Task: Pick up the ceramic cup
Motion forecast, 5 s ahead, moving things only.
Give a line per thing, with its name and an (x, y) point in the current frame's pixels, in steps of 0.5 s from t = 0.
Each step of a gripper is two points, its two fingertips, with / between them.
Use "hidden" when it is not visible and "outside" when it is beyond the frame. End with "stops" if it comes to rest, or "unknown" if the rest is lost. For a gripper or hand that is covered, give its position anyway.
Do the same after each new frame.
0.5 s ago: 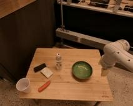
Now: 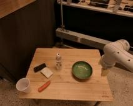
robot's right gripper: (102, 75)/(99, 63) (102, 75)/(99, 63) (102, 75)/(99, 63) (102, 75)/(99, 63) (101, 74)/(97, 62) (98, 72)/(94, 60) (94, 69)/(89, 57) (86, 69)/(81, 57) (81, 70)/(75, 58) (76, 71)/(70, 58) (73, 73)/(67, 60)

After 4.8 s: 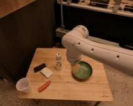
robot's right gripper: (75, 72)/(68, 59) (68, 73)/(62, 60) (65, 73)/(59, 61) (59, 73)/(53, 60) (51, 73)/(45, 61) (47, 73)/(41, 61) (43, 74)/(37, 62) (39, 74)/(34, 63) (38, 77)/(33, 66) (37, 79)/(32, 67) (39, 76)/(32, 65)

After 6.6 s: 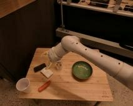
robot's right gripper: (46, 68)/(41, 55) (46, 66)/(41, 54) (44, 66)/(36, 56) (43, 67)/(33, 58) (37, 72)/(24, 65) (35, 74)/(21, 68) (34, 76)/(20, 71) (35, 78)/(21, 73) (33, 77)/(17, 73) (32, 75)/(16, 73) (32, 80)/(17, 79)

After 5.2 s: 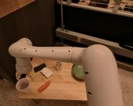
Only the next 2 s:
robot's right gripper: (33, 80)/(17, 79) (34, 80)/(19, 78) (34, 80)/(19, 79) (34, 81)/(19, 80) (34, 82)/(20, 81)

